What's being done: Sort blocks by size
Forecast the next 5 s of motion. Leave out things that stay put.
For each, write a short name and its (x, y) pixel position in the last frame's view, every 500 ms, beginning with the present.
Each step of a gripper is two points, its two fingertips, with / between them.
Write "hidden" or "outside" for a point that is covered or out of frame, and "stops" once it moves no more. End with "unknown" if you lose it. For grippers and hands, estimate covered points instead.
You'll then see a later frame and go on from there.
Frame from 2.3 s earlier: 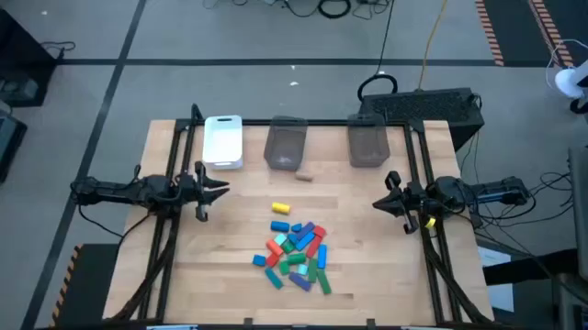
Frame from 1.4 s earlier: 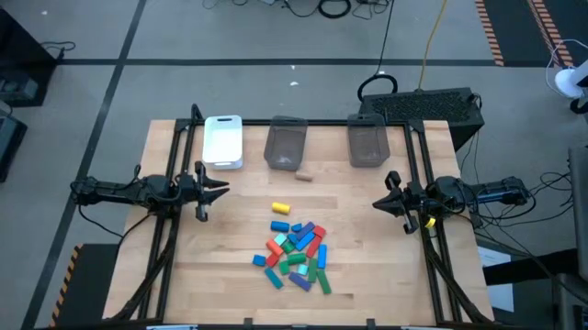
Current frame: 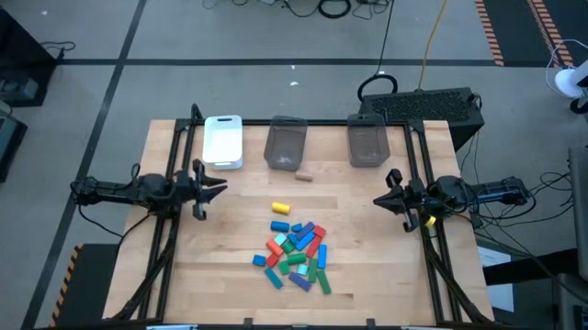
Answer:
yellow cylinder block: (280, 208) (280, 208) (280, 208) (280, 208) (280, 208) (280, 208) (280, 208) (280, 206) (277, 196) (263, 181) hidden
robot's left gripper: (228, 182)/(228, 187) (226, 178)/(226, 183) (236, 169)/(239, 180) (259, 182)/(260, 194) (271, 199)/(270, 210) (277, 202)/(276, 213) (280, 201)/(278, 214) (280, 204)/(279, 211) (276, 193)/(276, 201) (254, 170)/(257, 177) (227, 142)/(233, 147)
robot's right gripper: (374, 202)/(374, 202) (369, 194)/(369, 194) (362, 190)/(362, 190) (349, 192)/(349, 191) (342, 195)/(344, 185) stops

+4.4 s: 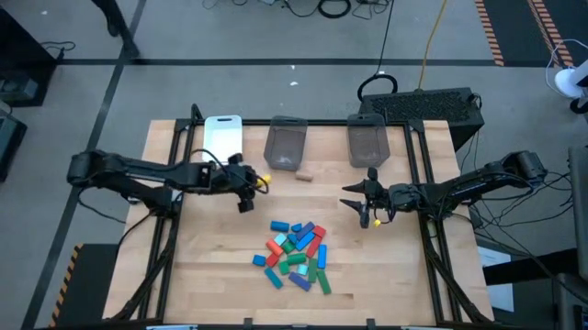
yellow cylinder block: (263, 181) hidden hidden (232, 138) hidden (227, 148) hidden hidden hidden (236, 148) (236, 148)
robot's left gripper: (259, 177)/(261, 184) (230, 144)/(236, 150) (220, 140)/(227, 144) (221, 144)/(228, 148) (222, 144)/(230, 148) (220, 136)/(231, 142) (245, 134)/(253, 145) (278, 142)/(282, 156) (305, 158)/(304, 172) (310, 171)/(307, 184) (307, 171)/(304, 183)

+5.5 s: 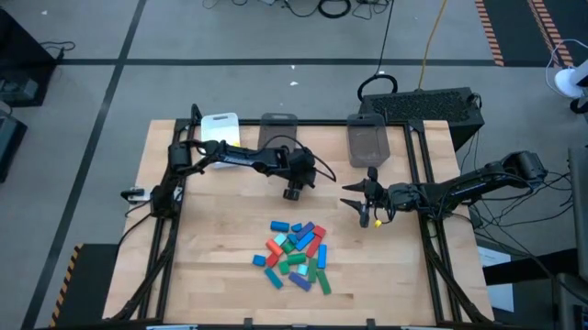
robot's left gripper: (305, 174)/(304, 182) (306, 176)/(305, 184) (302, 173)/(301, 181) (288, 143)/(289, 151) (248, 122)/(252, 130) (230, 132)/(235, 137) (222, 137)/(227, 141) (225, 142)/(230, 147) (226, 143)/(233, 148) (235, 128)/(242, 134) (248, 138)/(253, 146)

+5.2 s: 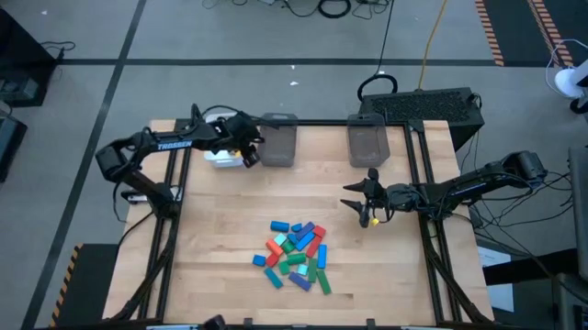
blue cylinder block: (280, 226) (280, 226) (280, 226) (280, 226) (280, 226) (280, 226) hidden hidden hidden hidden (262, 179)
robot's left gripper: (249, 139)/(254, 148) (260, 138)/(265, 147) (253, 138)/(258, 147) (263, 180)/(264, 190) (277, 202)/(275, 214) (281, 217)/(277, 232) (280, 221)/(276, 237) (280, 220)/(277, 235) (280, 220)/(280, 228) (273, 207)/(273, 215) (260, 176)/(261, 184)

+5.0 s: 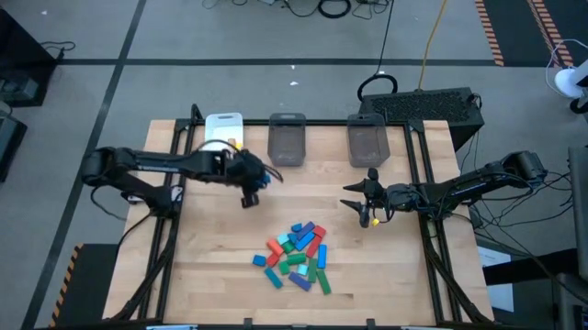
blue cylinder block: (262, 179) (246, 141) (232, 131) hidden hidden hidden hidden (217, 131) stops
robot's left gripper: (260, 176)/(261, 184) (241, 142)/(246, 148) (227, 131)/(232, 137) (222, 134)/(227, 140) (220, 133)/(227, 140) (229, 136)/(235, 148) (258, 193)/(255, 208) (273, 231)/(266, 245) (277, 242)/(269, 255) (277, 246)/(273, 253) (276, 234)/(274, 242)

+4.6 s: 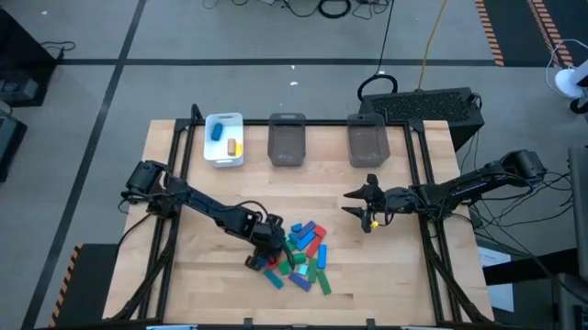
robot's left gripper: (278, 244)/(274, 252) (275, 229)/(273, 237) (266, 192)/(266, 200) (248, 156)/(250, 164) (223, 138)/(228, 145) (219, 134)/(225, 140) (216, 130)/(225, 139) (230, 137)/(237, 149) (256, 180)/(259, 194) (267, 207)/(267, 222) (276, 222)/(274, 237)
robot's right gripper: (341, 207)/(343, 197) (337, 212)/(339, 201) (328, 222)/(328, 210) (301, 228)/(301, 216) (297, 231)/(298, 220) (294, 240)/(294, 228) (289, 247)/(290, 232) (292, 256)/(292, 240) (299, 267)/(297, 252) (299, 265)/(297, 251) (299, 262)/(299, 254)

